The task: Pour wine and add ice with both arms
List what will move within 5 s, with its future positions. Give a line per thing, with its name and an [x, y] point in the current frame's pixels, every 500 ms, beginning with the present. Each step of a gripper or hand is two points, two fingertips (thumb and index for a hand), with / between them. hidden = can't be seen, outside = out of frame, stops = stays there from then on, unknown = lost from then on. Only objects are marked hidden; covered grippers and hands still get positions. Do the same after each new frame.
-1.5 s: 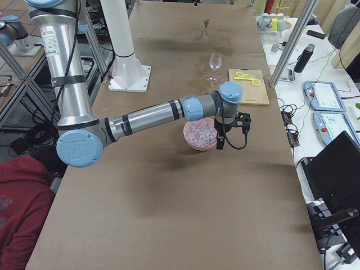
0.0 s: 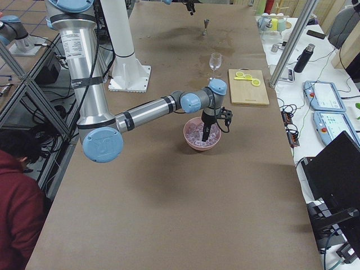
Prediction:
hand on the right: outside outside outside outside [3, 160]/[8, 155] [3, 160]/[8, 155] [3, 161]/[8, 156] [13, 169]/[19, 165] [29, 182]/[35, 178] [42, 194]/[47, 189] [39, 198]/[45, 194]
robot's left gripper: [194, 13]/[192, 16] [199, 17]/[197, 20] [200, 25]/[198, 27] [203, 25]/[201, 28] [204, 25]/[202, 28] [206, 25]/[204, 28] [207, 25]/[205, 28] [206, 27]/[204, 31] [206, 28]/[204, 31] stops

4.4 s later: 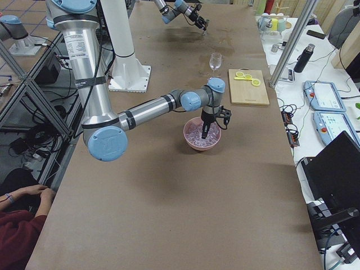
steel jigger: [206, 27] [206, 27] [206, 27] [206, 27] [206, 27] [206, 27] [206, 28] [205, 29] [209, 27] [214, 26] [219, 25]
clear ice cube: [203, 139] [203, 139] [203, 138] [203, 138] [207, 134] [214, 127] [219, 121] [219, 117] [220, 115] [220, 113] [220, 111]
hand on the left: [43, 191]/[48, 187] [39, 196]/[44, 192] [36, 201]/[39, 197] [32, 206]/[34, 202] [31, 206]/[33, 202] [30, 206]/[32, 202] [30, 207]/[33, 203] [29, 209]/[34, 204] [28, 211]/[34, 205] stops
hand on the right: [42, 193]/[48, 188] [40, 197]/[46, 193] [37, 202]/[43, 198] [34, 206]/[41, 202] [33, 206]/[40, 202] [33, 206]/[39, 202] [32, 206]/[39, 202] stops
robot's left gripper: [207, 27]/[205, 31] [208, 28]/[207, 31] [208, 28]/[207, 32] [208, 29]/[207, 31] [208, 29]/[208, 31] [208, 30]/[208, 31] [208, 30]/[208, 31] [208, 31]/[207, 32] [210, 30]/[209, 31] [216, 28]/[215, 29] [222, 28]/[221, 29]
robot's right gripper: [205, 134]/[204, 139] [204, 134]/[203, 139] [203, 135]/[202, 139] [204, 134]/[203, 138] [209, 131]/[208, 135] [216, 123]/[215, 127] [219, 116]/[219, 119] [220, 112]/[219, 116] [220, 112]/[220, 116] [221, 110]/[220, 114] [221, 107]/[220, 111]

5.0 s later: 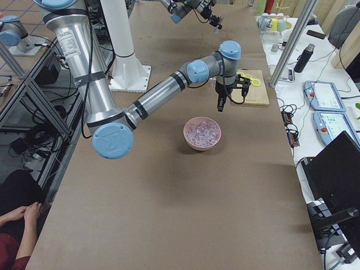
steel jigger: [219, 25] [225, 27] [223, 30] [219, 34] [217, 36] [216, 38] [214, 40] [214, 41] hidden hidden hidden
clear ice cube: [220, 111] [220, 108] [221, 107] [221, 106] [221, 105] [220, 105] [220, 104] [219, 102] [218, 98] [216, 94] [215, 90]
robot's left gripper: [221, 28]/[221, 29] [227, 30]/[227, 31] [227, 35]/[227, 35] [223, 39]/[223, 40] [221, 41]/[220, 43] [221, 42]/[220, 45] [221, 43]/[220, 45] [221, 43]/[220, 46] [219, 46]/[217, 49] stops
robot's right gripper: [221, 107]/[220, 111] [222, 103]/[221, 107] [222, 102]/[221, 106] [222, 102]/[221, 106] [222, 101]/[221, 105] [222, 102]/[221, 106] [221, 101]/[221, 105] [220, 98]/[219, 102] [220, 94]/[219, 98] [218, 90]/[217, 94] [214, 87]/[213, 91]

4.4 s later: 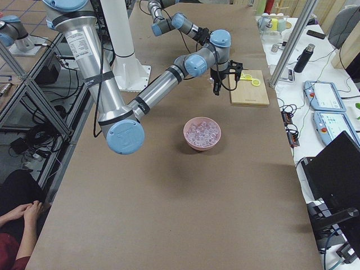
clear ice cube: [217, 94] [215, 91] [214, 88] [215, 85] [217, 83] [219, 80] [220, 79] [220, 79] [220, 77] [220, 75] [221, 71]
robot's left gripper: [218, 47]/[217, 50] [219, 46]/[217, 49] [220, 45]/[219, 48] [222, 43]/[220, 46] [222, 42]/[221, 45] [224, 42]/[222, 44] stops
robot's right gripper: [218, 91]/[217, 95] [215, 88]/[214, 92] [214, 84]/[214, 87] [216, 81]/[215, 85] [218, 77]/[218, 81] [220, 76]/[220, 79] [221, 76]/[221, 80] [221, 76]/[221, 80] [221, 76]/[221, 80] [220, 71]/[220, 75] [221, 68]/[222, 72]

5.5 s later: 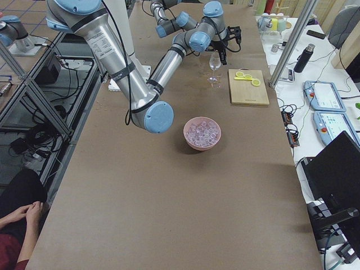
clear ice cube: [224, 65] [227, 61] [227, 57] [225, 54] [223, 53] [221, 54] [219, 55] [217, 61] [215, 65] hidden [215, 65]
robot's left gripper: [223, 48]/[221, 51] [229, 39]/[227, 41] [230, 31]/[229, 33] [231, 21]/[230, 22] [227, 21]/[226, 22] [220, 21]/[219, 23] [218, 22]/[218, 23] [217, 22]/[217, 24] [216, 24]/[216, 25] stops
robot's right gripper: [225, 61]/[225, 65] [227, 58]/[227, 61] [229, 54]/[229, 57] [228, 48]/[229, 51] [220, 52]/[221, 54] [218, 52]/[219, 54] [218, 51]/[219, 55] [222, 50]/[223, 54] [230, 62]/[231, 67] [236, 88]/[238, 97] [243, 123]/[248, 135]

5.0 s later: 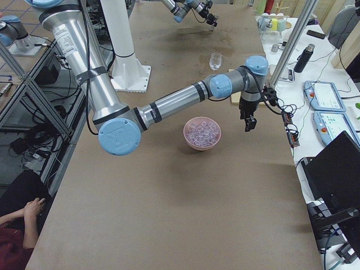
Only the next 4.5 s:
robot's left gripper: [216, 25]/[216, 27] [216, 25]/[216, 27] [216, 25]/[216, 27] [216, 23]/[214, 28] [211, 19]/[208, 24] [214, 5]/[211, 9] outside/[214, 1] outside outside outside
robot's right gripper: [243, 121]/[247, 132] [243, 145]/[248, 162] [238, 157]/[239, 176] [234, 162]/[234, 181] [234, 161]/[234, 180] [235, 159]/[236, 177] [236, 157]/[236, 176] stops

